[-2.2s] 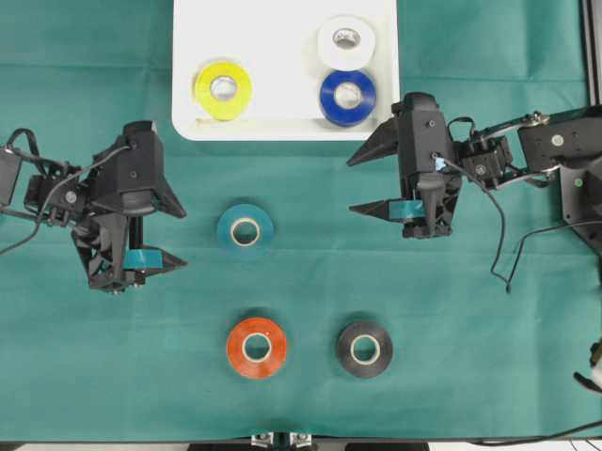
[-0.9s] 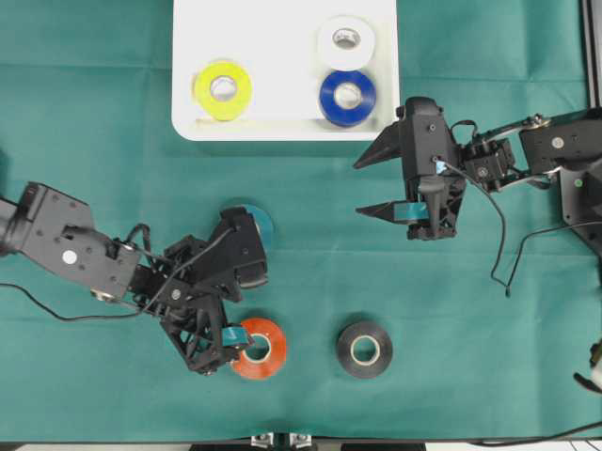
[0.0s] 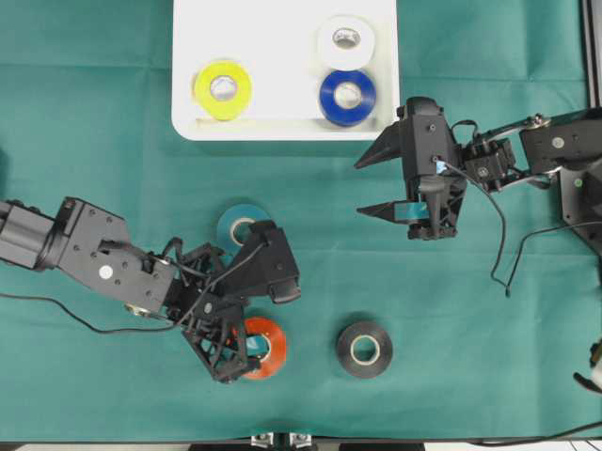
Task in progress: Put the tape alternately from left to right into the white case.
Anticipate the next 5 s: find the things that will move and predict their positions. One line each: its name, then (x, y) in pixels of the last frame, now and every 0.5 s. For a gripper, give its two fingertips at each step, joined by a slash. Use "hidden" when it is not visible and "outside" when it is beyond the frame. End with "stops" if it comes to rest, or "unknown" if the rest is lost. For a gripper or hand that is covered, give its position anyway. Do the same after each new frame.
red tape roll: (256, 348) (256, 348) (256, 348) (256, 348) (256, 348) (254, 337) (250, 343) (242, 341) (233, 287) (225, 233) (220, 166)
robot's left gripper: (249, 302)/(263, 348) (251, 302)/(265, 348) (240, 298)/(254, 343) (236, 296)/(250, 342) (242, 299)/(255, 343) (249, 316)/(251, 320) (246, 321)/(248, 325) (235, 319)/(237, 324) (221, 286)/(222, 291) (216, 217)/(217, 221) (217, 140)/(219, 145)

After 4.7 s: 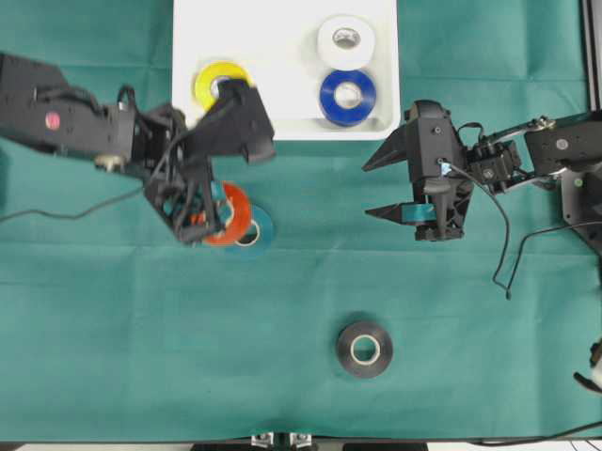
red tape roll: (222, 214) (219, 139) (217, 64) (215, 35) (217, 29) (221, 31) stops
robot's left gripper: (216, 190)/(217, 194) (218, 114)/(220, 118) (213, 38)/(215, 42) (211, 5)/(213, 10) (213, 6)/(215, 12) outside/(219, 21) (205, 35)/(210, 69) (207, 96)/(208, 131) (206, 147)/(205, 181) (205, 161)/(205, 195) (208, 161)/(208, 195)
robot's right gripper: (370, 215)/(370, 166) (370, 215)/(370, 166) (369, 214)/(371, 167) (369, 214)/(371, 167) (367, 214)/(369, 166) (366, 214)/(369, 166) (366, 214)/(369, 166) (365, 214)/(367, 166) (364, 213)/(367, 165) (364, 215)/(366, 166) (385, 290)/(373, 238)

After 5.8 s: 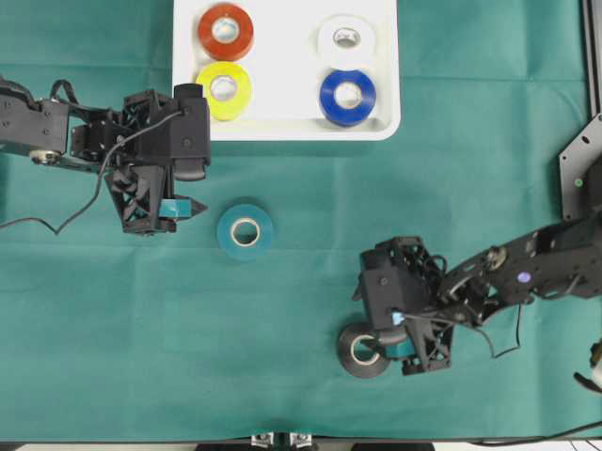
black tape roll: (364, 350) (364, 350) (365, 338) (363, 336) (353, 304) (326, 198) (314, 121) (291, 89) (285, 88) stops
robot's right gripper: (364, 346)/(358, 295) (359, 350)/(358, 301) (359, 326)/(360, 308) (357, 326)/(358, 309) (350, 302)/(350, 283) (323, 181)/(327, 164) (311, 110)/(317, 94) (291, 78)/(298, 63) (284, 76)/(290, 61) (276, 91)/(298, 45) (277, 91)/(298, 47)

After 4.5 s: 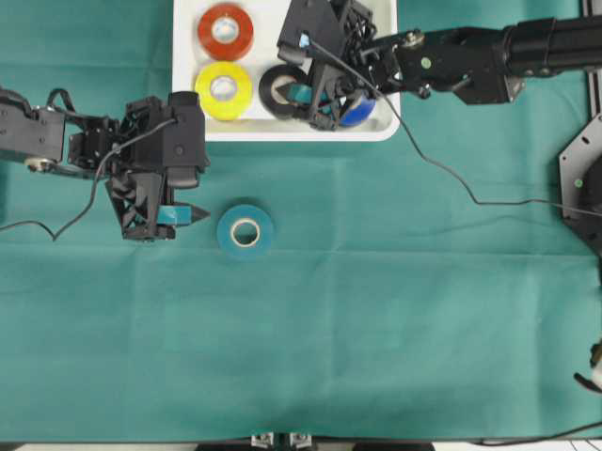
robot's left gripper: (208, 171)/(207, 204) (208, 171)/(207, 204) (208, 171)/(207, 204) (213, 172)/(212, 206) (229, 220)/(224, 253) (256, 252)/(250, 286) (252, 253)/(248, 285) (247, 250)/(243, 282) (239, 243)/(236, 275) (242, 251)/(240, 266) (242, 256)/(241, 260)
robot's right gripper: (276, 90)/(297, 45) (277, 91)/(298, 47) (298, 141)/(311, 91) (328, 187)/(333, 135) (340, 191)/(344, 138) (344, 192)/(349, 140) stops

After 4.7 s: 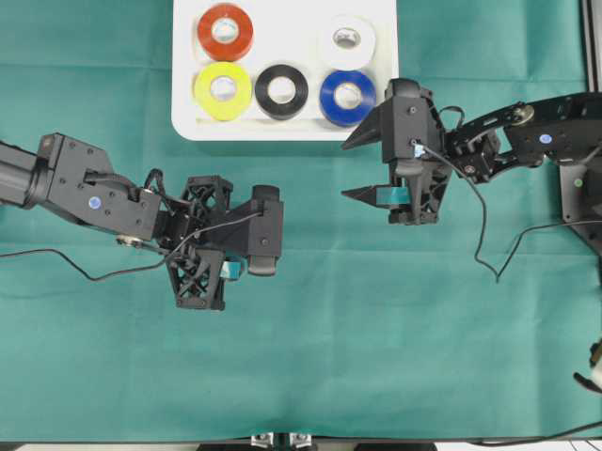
teal tape roll: hidden hidden hidden hidden (253, 168) (262, 84) (282, 41) (287, 30) (292, 31) (296, 30) (297, 29)
robot's left gripper: (243, 256)/(242, 260) (241, 256)/(241, 259) (246, 255)/(245, 259) (243, 253)/(242, 257) (252, 189)/(252, 193) (262, 96)/(262, 101) (287, 59)/(287, 63) (291, 47)/(291, 51) (292, 28)/(290, 69) (292, 29)/(290, 69) (278, 69)/(273, 109)

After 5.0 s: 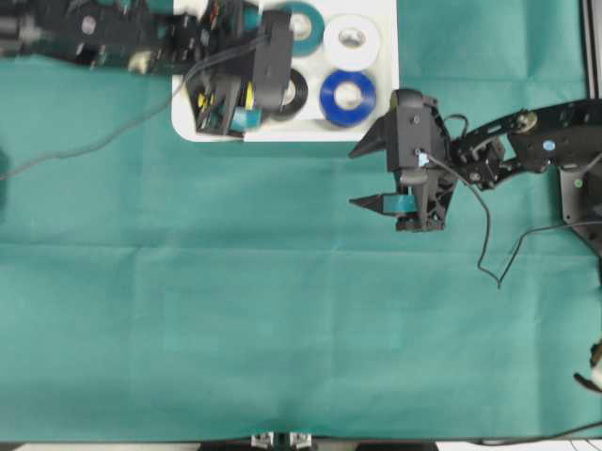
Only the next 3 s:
robot's left gripper: (279, 67)/(273, 107) (258, 135)/(251, 174) (246, 166)/(239, 202) (243, 163)/(236, 200) (216, 161)/(209, 198) (200, 157)/(193, 195) (182, 148)/(177, 187)
robot's right gripper: (354, 204)/(356, 152) (354, 204)/(356, 152) (354, 204)/(356, 152) (355, 203)/(358, 152) (374, 198)/(375, 145) (396, 197)/(397, 143) (424, 186)/(427, 131)

